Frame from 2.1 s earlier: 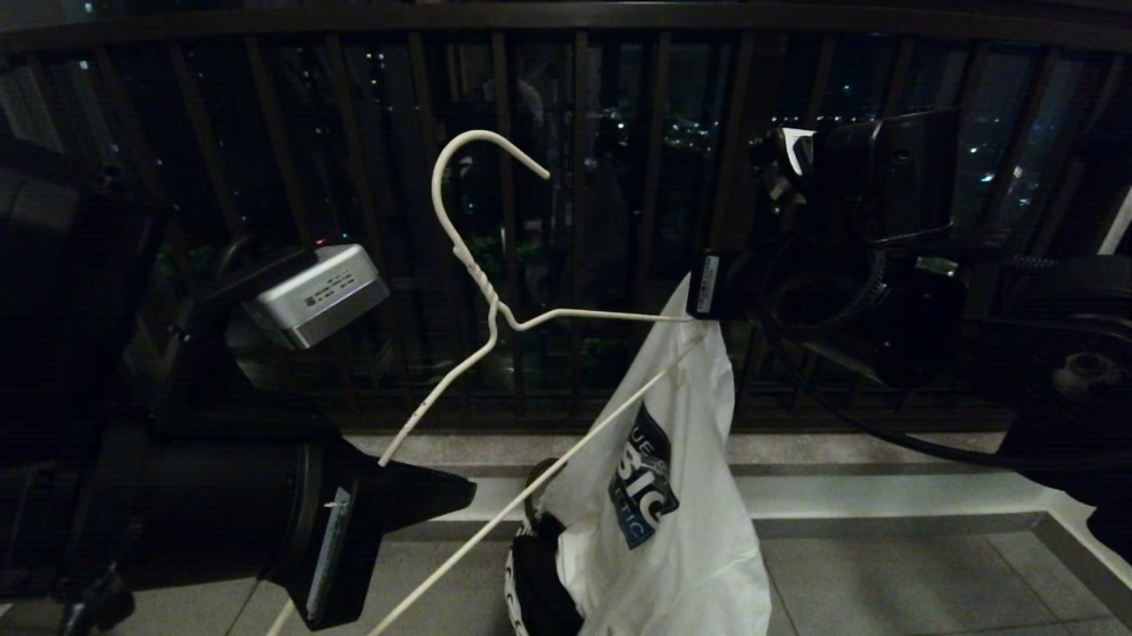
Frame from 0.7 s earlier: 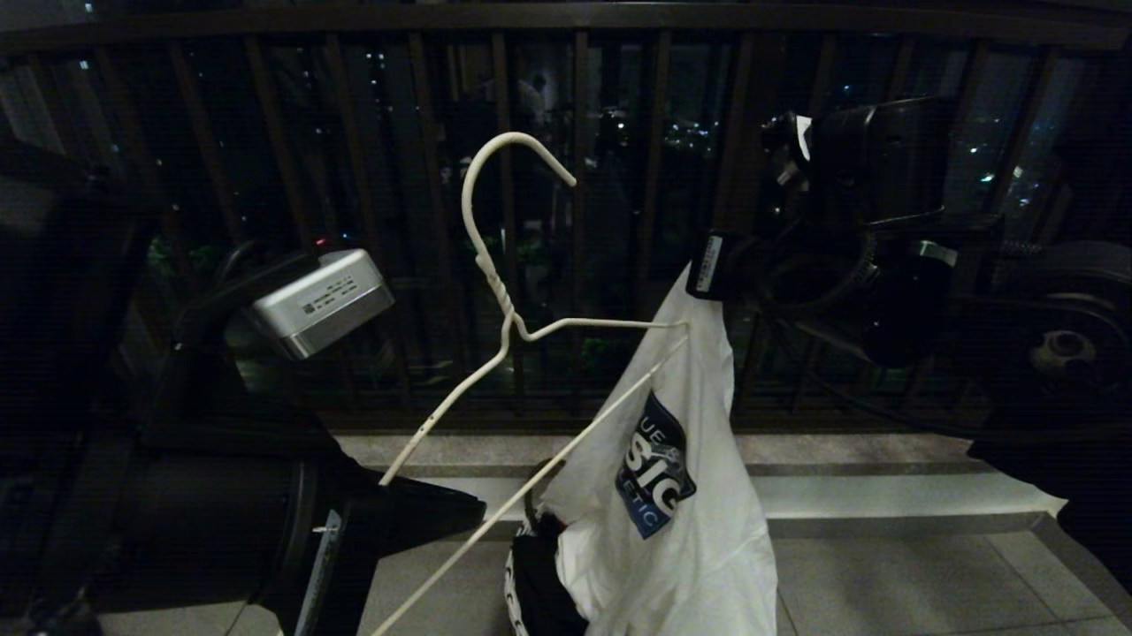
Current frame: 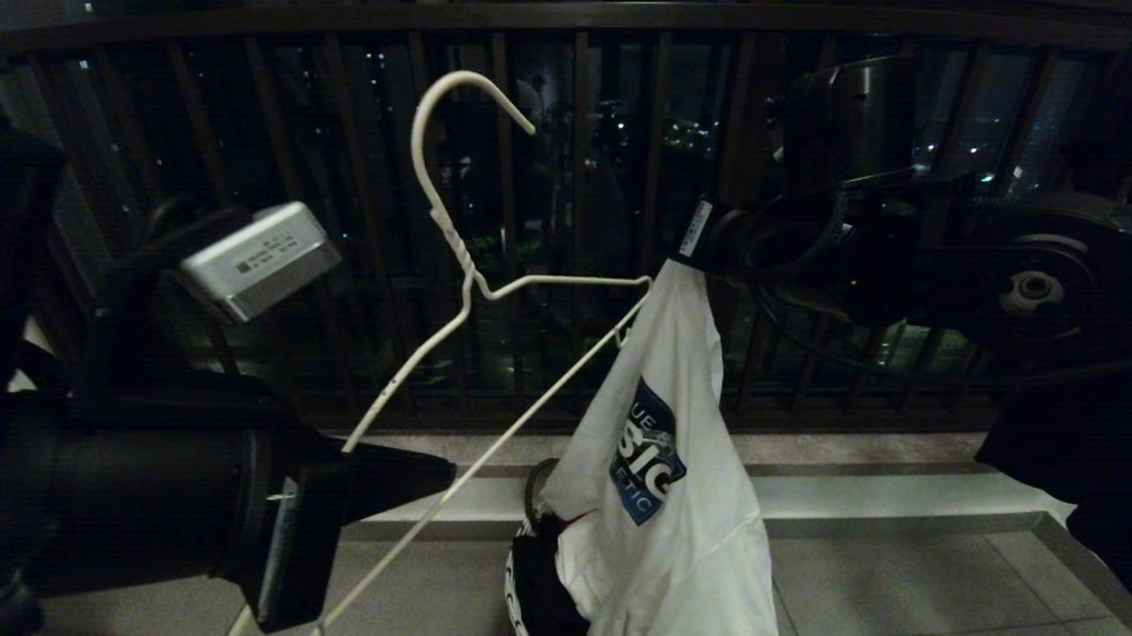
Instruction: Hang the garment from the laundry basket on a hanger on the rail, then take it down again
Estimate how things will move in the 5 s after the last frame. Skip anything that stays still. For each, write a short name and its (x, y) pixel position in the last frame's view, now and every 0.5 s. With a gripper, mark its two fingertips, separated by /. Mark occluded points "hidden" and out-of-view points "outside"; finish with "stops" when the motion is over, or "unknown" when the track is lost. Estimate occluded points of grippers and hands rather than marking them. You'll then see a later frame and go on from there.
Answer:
white wire hanger: (435, 385) (346, 322) (335, 312) (330, 309) (332, 314) (357, 346) (383, 378) (410, 395) (421, 379) (426, 358) (432, 352)
white T-shirt with blue logo: (665, 491) (652, 458) (658, 406) (675, 407) (662, 435) (653, 449) (643, 464) (635, 473) (634, 468) stops
robot's left gripper: (444, 461)/(451, 465) (357, 392)/(364, 396) (348, 389)/(355, 392) (343, 386)/(350, 390) (332, 385)/(339, 389) (284, 441)/(291, 447) (321, 494)/(328, 501) (409, 464)/(416, 469) (412, 453)/(419, 457) (415, 409)/(423, 413) (416, 404)/(424, 407)
robot's right gripper: (693, 242)/(695, 243) (657, 213)/(659, 214) (702, 105)/(703, 106) (697, 121)/(699, 122) (670, 182)/(671, 183) (640, 245)/(642, 245) (638, 240)/(639, 240) (617, 234)/(619, 234) (628, 214)/(630, 214) stops

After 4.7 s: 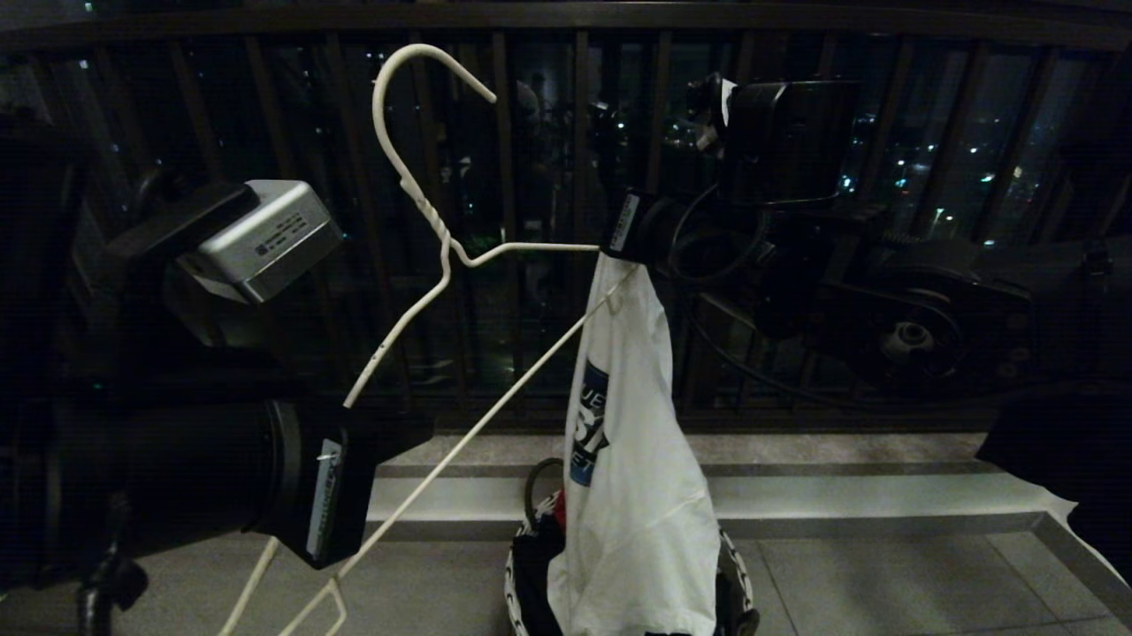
white wire hanger: (428, 350) (433, 352) (439, 355) (440, 354) (435, 346) (457, 357) (489, 349) (508, 345) (528, 330) (548, 316) (555, 292)
white T-shirt with blue logo: (635, 465) (640, 463) (644, 461) (648, 460) (649, 461) (629, 464) (617, 456) (615, 452) (608, 442) (605, 428) (601, 410)
robot's left gripper: (423, 414)/(431, 417) (414, 400)/(422, 403) (416, 399)/(424, 401) (407, 388)/(416, 391) (402, 385)/(411, 387) (419, 406)/(428, 408) (450, 391)/(459, 393) (469, 402)/(477, 405) (501, 371)/(509, 373) (529, 358)/(536, 359) (530, 342)/(538, 343)
robot's right gripper: (628, 212)/(629, 213) (633, 220)/(635, 220) (667, 203)/(669, 204) (673, 208)/(675, 208) (646, 219)/(648, 219) (611, 243)/(613, 243) (597, 248)/(599, 248) (596, 237)/(598, 237) (569, 257)/(571, 258) stops

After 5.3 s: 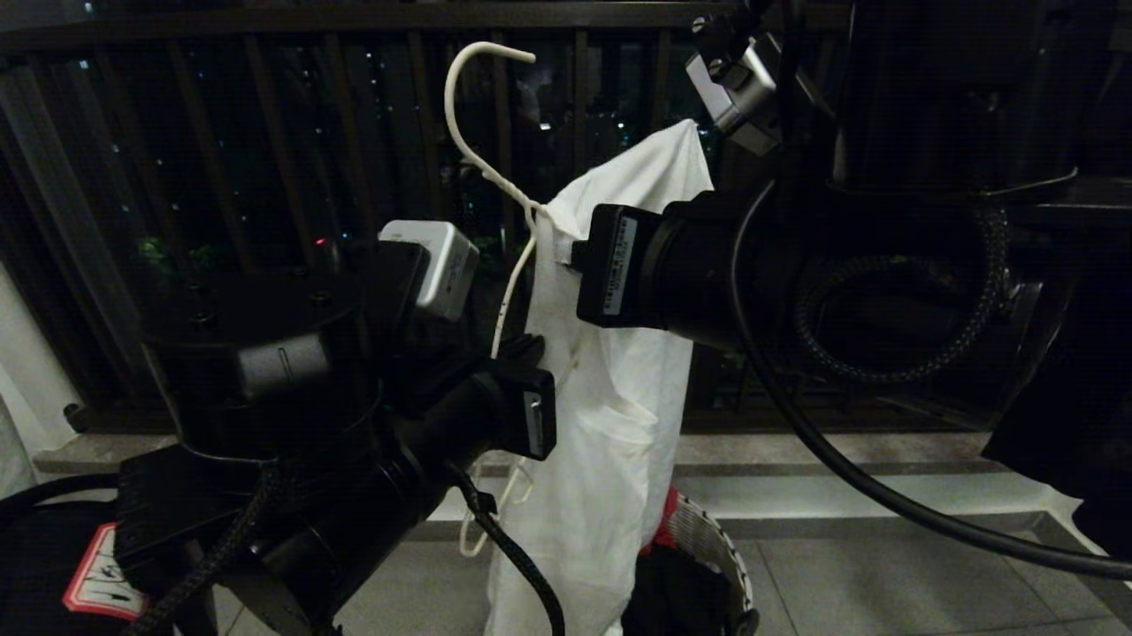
white wire hanger: (555, 276) (535, 261) (507, 242) (486, 229) (471, 222) (463, 215) (462, 207) (460, 207) (458, 207) stops
white T-shirt with blue logo: (598, 399) (588, 388) (565, 375) (555, 366) (552, 360) (548, 353) (544, 347) (540, 346) stops
robot's left gripper: (528, 333)/(536, 334) (524, 323)/(532, 324) (493, 295)/(500, 296) (482, 294)/(489, 296) (465, 296)/(472, 297) (463, 290)/(469, 292) (465, 287)/(471, 288) (464, 286)/(471, 288) (463, 286)/(469, 287) (457, 278)/(464, 279) (457, 278)/(464, 279)
robot's right gripper: (563, 255)/(565, 256) (562, 261)/(574, 262) (563, 227)/(637, 238) (649, 223)/(654, 223) (666, 206)/(668, 206) (597, 246)/(629, 248) (516, 254)/(610, 247) (493, 278)/(608, 262) (475, 284)/(604, 262) (491, 257)/(617, 244) (548, 232)/(573, 231)

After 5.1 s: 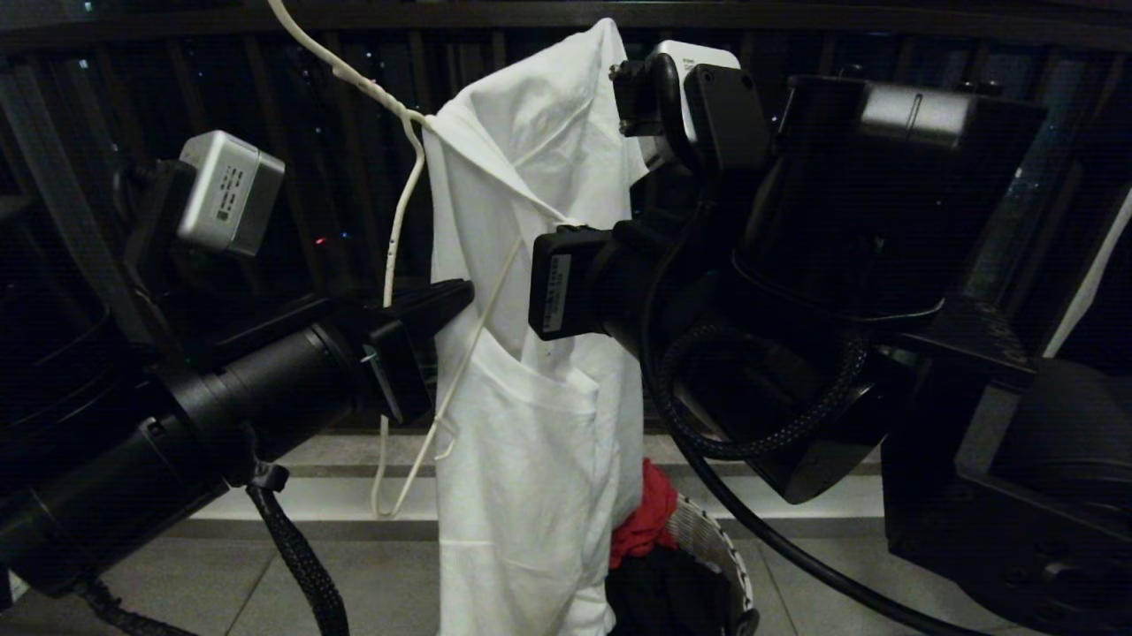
white wire hanger: (455, 200) (462, 213) (469, 226) (474, 236) (473, 235) (471, 234) (465, 221) (460, 213) (469, 269) (473, 332) (466, 359)
white T-shirt with blue logo: (536, 341) (536, 353) (536, 365) (536, 375) (537, 375) (539, 376) (540, 366) (544, 357) (563, 392) (586, 431) (595, 448)
robot's left gripper: (458, 280)/(465, 281) (456, 287)/(463, 288) (465, 299)/(472, 301) (471, 307)/(477, 308) (478, 308)/(485, 310) (473, 299)/(479, 300) (463, 284)/(470, 285) (465, 291)/(472, 293) (481, 348)/(486, 351) (480, 408)/(484, 413) (474, 439)/(478, 445)
robot's right gripper: (560, 226)/(563, 226) (567, 207)/(570, 207) (544, 142)/(547, 142) (502, 118)/(505, 118) (482, 130)/(485, 130) (468, 159)/(502, 154) (457, 197)/(573, 174) (605, 168)/(609, 166) (660, 171)/(662, 170) (652, 204)/(654, 201) (713, 195)/(718, 185)

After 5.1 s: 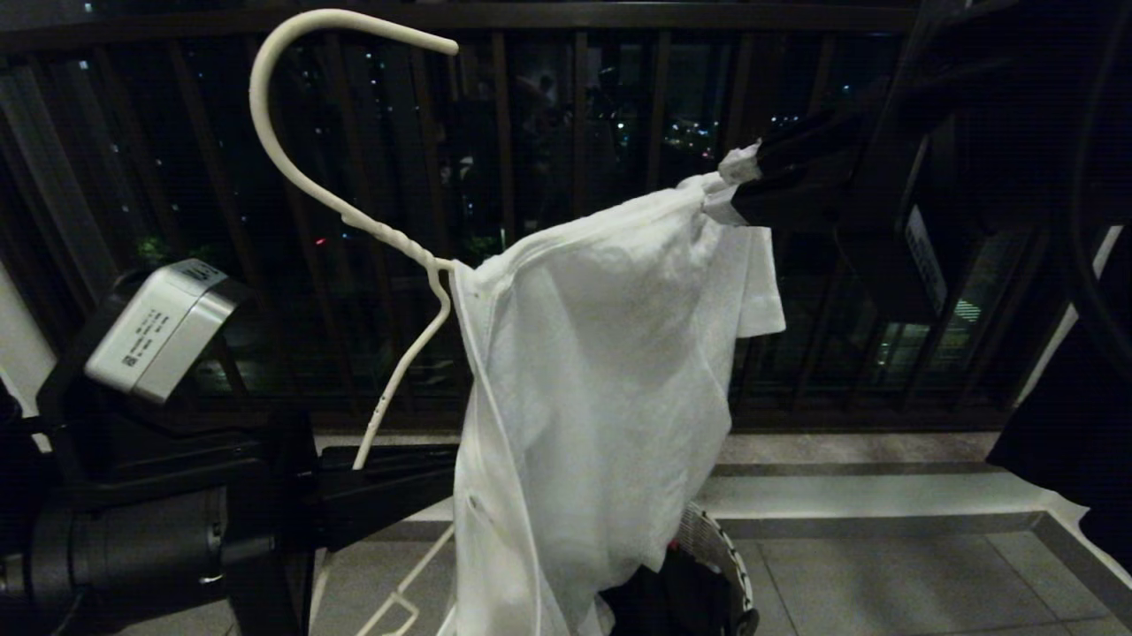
white wire hanger: (465, 362) (455, 371) (453, 386) (435, 391) (457, 378) (478, 359) (517, 332) (556, 308) (592, 277) (617, 243) (624, 226)
white T-shirt with blue logo: (596, 450) (598, 458) (600, 471) (593, 478) (622, 488) (639, 490) (666, 486) (686, 482) (695, 465) (694, 439) (688, 424)
robot's left gripper: (472, 449)/(475, 456) (460, 465)/(463, 473) (461, 483)/(463, 491) (441, 497)/(442, 508) (426, 491)/(428, 502) (415, 460)/(417, 471) (403, 400)/(422, 474) (339, 320)/(374, 389) (280, 240)/(313, 255) (280, 216)/(289, 196) (405, 335)/(407, 333)
robot's right gripper: (714, 200)/(726, 175) (634, 283)/(671, 174) (606, 326)/(643, 179) (574, 365)/(606, 204) (589, 307)/(596, 268) (602, 295)/(606, 270) (624, 299)/(626, 285) (655, 305)/(656, 292) (684, 279)/(686, 269) (695, 242)/(698, 233) (697, 235)/(700, 227)

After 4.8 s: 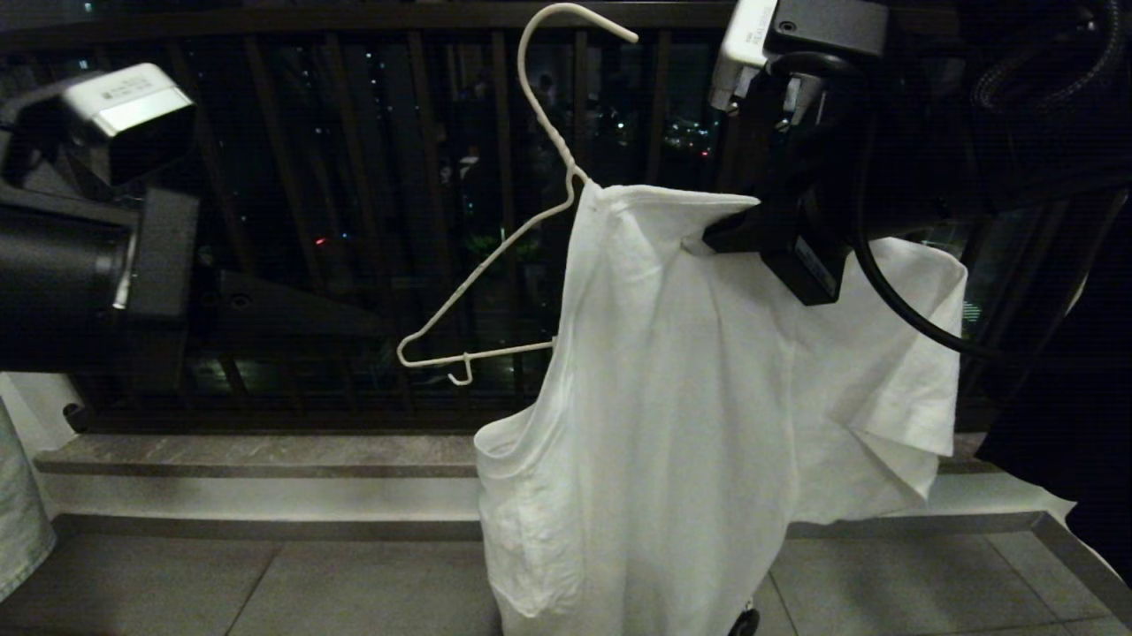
white wire hanger: (621, 228) (629, 224) (632, 219) (633, 214) (633, 208) (638, 204) (649, 196) (662, 186) (674, 185) (683, 196) (686, 216)
white T-shirt with blue logo: (686, 426) (692, 422) (693, 417) (693, 413) (693, 408) (696, 405) (700, 398) (706, 390) (711, 387) (716, 391) (716, 405)
robot's left gripper: (367, 319)/(369, 317) (432, 354)/(434, 352) (428, 398)/(465, 383) (424, 424)/(494, 398) (436, 441)/(519, 418) (455, 439)/(498, 428) (465, 428)/(468, 427) (441, 407)/(444, 406) (446, 403)/(449, 402) (433, 387)/(436, 386) (416, 364)/(419, 363)
robot's right gripper: (694, 236)/(697, 228) (699, 234)/(702, 226) (703, 230)/(706, 222) (703, 228)/(706, 219) (706, 220)/(709, 212) (709, 217)/(712, 209) (722, 209)/(726, 201) (741, 195)/(745, 186) (751, 194)/(754, 185) (760, 205)/(763, 197) (759, 230)/(763, 221)

